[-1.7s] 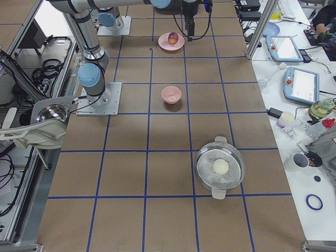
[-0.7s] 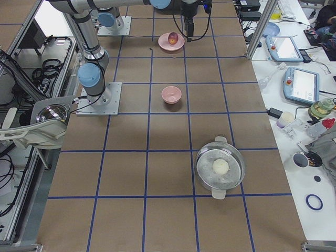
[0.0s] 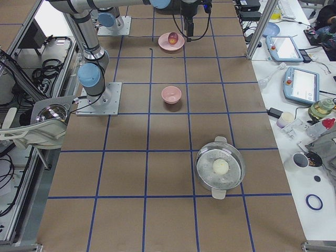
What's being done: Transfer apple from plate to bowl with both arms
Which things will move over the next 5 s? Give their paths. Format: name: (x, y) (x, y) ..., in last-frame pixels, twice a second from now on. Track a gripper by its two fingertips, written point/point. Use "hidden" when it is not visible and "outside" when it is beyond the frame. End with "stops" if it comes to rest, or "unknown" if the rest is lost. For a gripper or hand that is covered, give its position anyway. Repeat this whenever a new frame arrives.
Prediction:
red apple: (173, 38) (173, 38) (173, 38) (173, 38) (173, 38) (173, 38) (173, 37) (176, 32) (179, 26) (181, 22) (182, 21)
small pink bowl: (171, 94) (171, 94) (171, 94) (171, 94) (171, 94) (171, 94) (171, 95) (170, 95) (169, 96) (170, 92) (174, 83)
left gripper: outside outside outside outside (175, 38)/(175, 32) (174, 39)/(174, 34) (174, 40)/(174, 34) (177, 35)/(177, 30) (180, 30)/(180, 25) (181, 27)/(181, 21) (182, 25)/(182, 20)
right gripper: (189, 42)/(189, 37) (189, 42)/(189, 37) (189, 42)/(189, 37) (189, 42)/(189, 37) (187, 53)/(187, 48) (182, 79)/(182, 73) (178, 100)/(178, 94) (175, 102)/(175, 97) (172, 104)/(172, 100) (172, 102)/(172, 99) (176, 94)/(176, 91)

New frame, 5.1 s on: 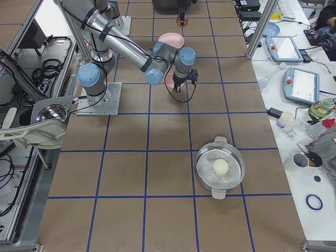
red apple: (182, 20) (182, 20) hidden hidden hidden (177, 46) (176, 50) (174, 56) (172, 62) (171, 65) (171, 65)
small pink bowl: (174, 80) (174, 68) (173, 66) stops
left gripper: (182, 25)/(182, 19) (182, 24)/(182, 19) (182, 26)/(181, 21) (182, 29)/(181, 24) (181, 31)/(181, 26) (180, 45)/(179, 39) (178, 53)/(176, 48) (177, 59)/(174, 53) (175, 65)/(171, 59) (177, 65)/(172, 58) outside
right gripper: (177, 92)/(177, 89) (175, 77)/(175, 74) (178, 73)/(178, 70) (182, 71)/(182, 67) (185, 69)/(185, 63) (189, 52)/(189, 47) (190, 45)/(190, 40) (190, 42)/(190, 38) (190, 39)/(190, 35) stops

